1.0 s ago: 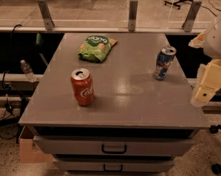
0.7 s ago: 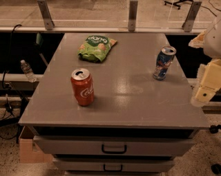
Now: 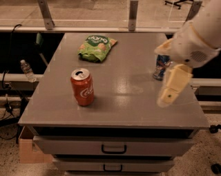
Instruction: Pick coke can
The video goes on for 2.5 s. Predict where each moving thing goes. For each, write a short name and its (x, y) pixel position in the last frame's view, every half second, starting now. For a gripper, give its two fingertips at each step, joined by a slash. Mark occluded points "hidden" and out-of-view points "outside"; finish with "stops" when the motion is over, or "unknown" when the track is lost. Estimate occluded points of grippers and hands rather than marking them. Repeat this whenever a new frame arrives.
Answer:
robot gripper: (161, 104)/(155, 51) (120, 106)/(115, 56) (89, 104)/(85, 57) (76, 102)/(76, 62) (74, 94)/(77, 66) (75, 88)/(80, 68)

